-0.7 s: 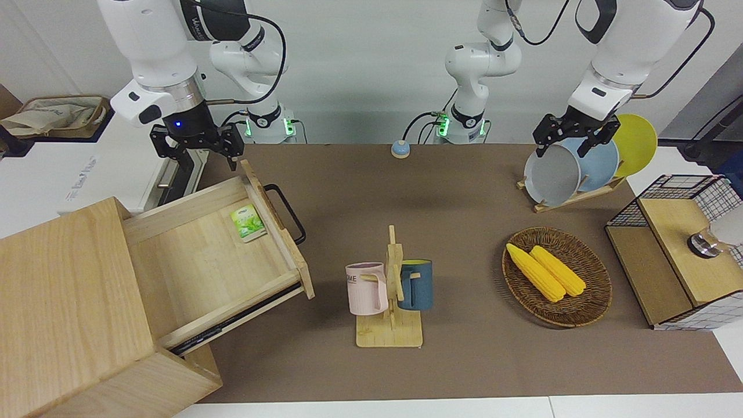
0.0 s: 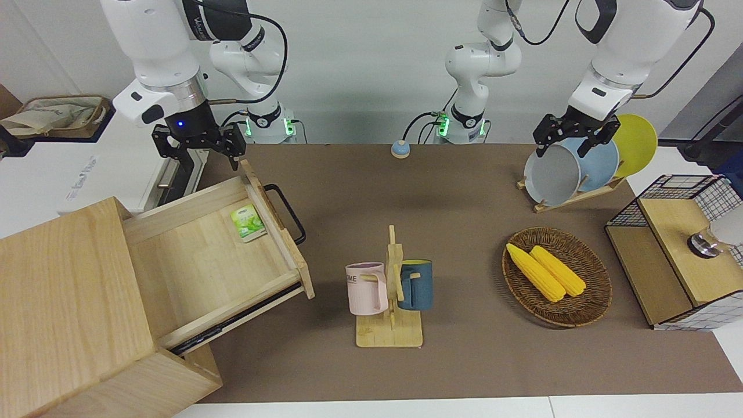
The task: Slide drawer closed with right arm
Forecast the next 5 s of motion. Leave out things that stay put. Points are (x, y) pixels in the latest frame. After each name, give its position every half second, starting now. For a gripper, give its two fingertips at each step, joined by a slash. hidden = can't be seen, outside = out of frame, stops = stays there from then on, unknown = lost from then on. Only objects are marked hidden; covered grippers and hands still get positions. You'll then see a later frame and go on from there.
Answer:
left gripper: (169, 165)/(236, 165) (184, 167)/(229, 167) (198, 168)/(222, 168) (218, 167)/(225, 167) (268, 154)/(272, 154) (324, 160)/(328, 159) (333, 195)/(338, 193) (325, 211)/(329, 208) (315, 222)/(320, 219) (304, 231)/(309, 229) (290, 237)/(294, 235)

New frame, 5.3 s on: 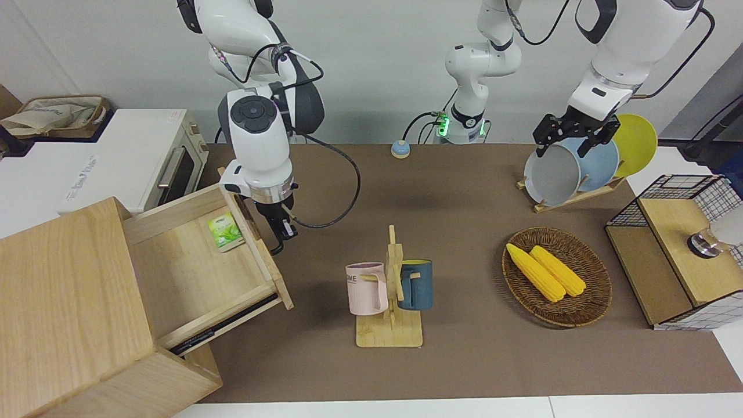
wooden drawer with black handle: (192, 268) (162, 282) (132, 296) (108, 307) (93, 314) stops
small green packet: (225, 232) (195, 246) (165, 259) (142, 268) hidden hidden hidden hidden hidden hidden hidden
left gripper: (280, 242)/(284, 239) (250, 256)/(255, 254) (221, 271)/(225, 268) (197, 279)/(202, 277) (188, 282)/(192, 279) (184, 283)/(189, 281) (187, 284)/(191, 282) (218, 276)/(223, 274) (251, 221)/(255, 219) (250, 181)/(254, 181) (228, 175)/(244, 175)

